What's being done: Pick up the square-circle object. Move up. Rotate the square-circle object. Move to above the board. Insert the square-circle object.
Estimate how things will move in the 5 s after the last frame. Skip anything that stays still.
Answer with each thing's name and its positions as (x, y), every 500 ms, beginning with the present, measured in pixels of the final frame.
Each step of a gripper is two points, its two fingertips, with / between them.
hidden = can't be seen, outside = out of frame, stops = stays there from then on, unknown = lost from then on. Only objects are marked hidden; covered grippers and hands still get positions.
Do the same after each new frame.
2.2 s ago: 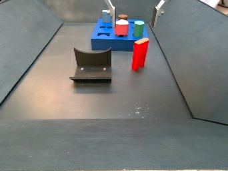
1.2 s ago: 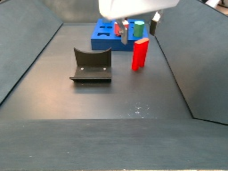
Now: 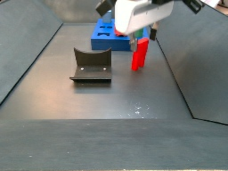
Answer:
red two-pronged square-circle object: (140, 54) (141, 54) (142, 53) (141, 52) (141, 51) (142, 48) (143, 39) (144, 28) (145, 15) (146, 11) (148, 8)
gripper: (135, 49)/(151, 40) (135, 53)/(150, 44) (139, 51)/(146, 46) (138, 49)/(145, 45) (139, 49)/(145, 45) (139, 49)/(146, 45) (142, 35)/(149, 32) (142, 24)/(150, 21) (145, 2)/outside outside outside

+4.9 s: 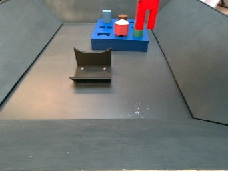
gripper: outside outside outside outside outside/(155, 0) outside/(152, 0) outside/(150, 0) outside/(147, 0) outside outside outside

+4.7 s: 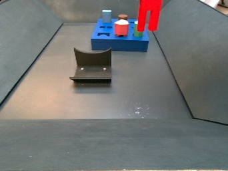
red two-pronged square-circle object: (150, 9) (150, 10) (146, 28) (143, 44) (142, 55) (141, 57) stops
gripper: outside outside (153, 20)/(140, 21) (150, 39)/(137, 39) (147, 52)/(136, 52) (152, 52)/(131, 52) (156, 41)/(129, 41) (157, 34)/(131, 36) (154, 32)/(133, 38) (151, 31)/(137, 40) (146, 30)/(142, 42)

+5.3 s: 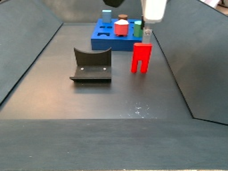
red two-pronged square-circle object: (141, 57) (141, 57) (141, 57) (141, 57) (141, 57) (141, 57) (141, 55) (138, 44) (136, 32) (134, 19) (132, 4)
gripper: (144, 30)/(145, 42) (139, 30)/(150, 42) (135, 31)/(155, 41) (132, 32)/(157, 39) (131, 34)/(159, 37) (130, 35)/(158, 36) (130, 45)/(157, 45) (134, 56)/(149, 56) (131, 40)/(142, 41) (127, 18)/(139, 19) outside

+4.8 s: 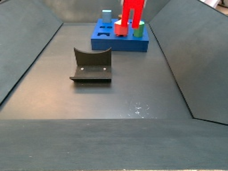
red two-pronged square-circle object: (132, 7) (133, 0) hidden hidden hidden hidden (141, 0) (140, 1) (139, 2) stops
gripper: (126, 4)/(139, 5) outside outside outside outside outside outside outside (136, 1)/(144, 1) (133, 1)/(141, 0) (133, 1)/(141, 1)

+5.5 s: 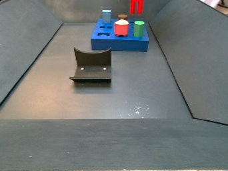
red two-pronged square-circle object: (137, 1) (137, 3) (137, 5) (137, 7) (135, 9) (134, 11) (136, 12) (136, 13) (136, 14) stops
blue board with shaped holes: (120, 35) (120, 35) (120, 35) (120, 35) (120, 35) (120, 35) (120, 35) (120, 36) (122, 37) (124, 37) (124, 37)
red pentagonal peg: (121, 28) (121, 28) (121, 28) (121, 28) (121, 28) (121, 28) (121, 28) (122, 29) (124, 30) (126, 29) (126, 29)
gripper: outside (133, 0)/(141, 0) (133, 3)/(141, 3) (131, 6)/(139, 5) (131, 8)/(139, 8) (130, 9)/(138, 9) (131, 10)/(139, 9) (132, 12)/(140, 11) (131, 12)/(139, 11) (132, 13)/(140, 12) (130, 16)/(138, 15)

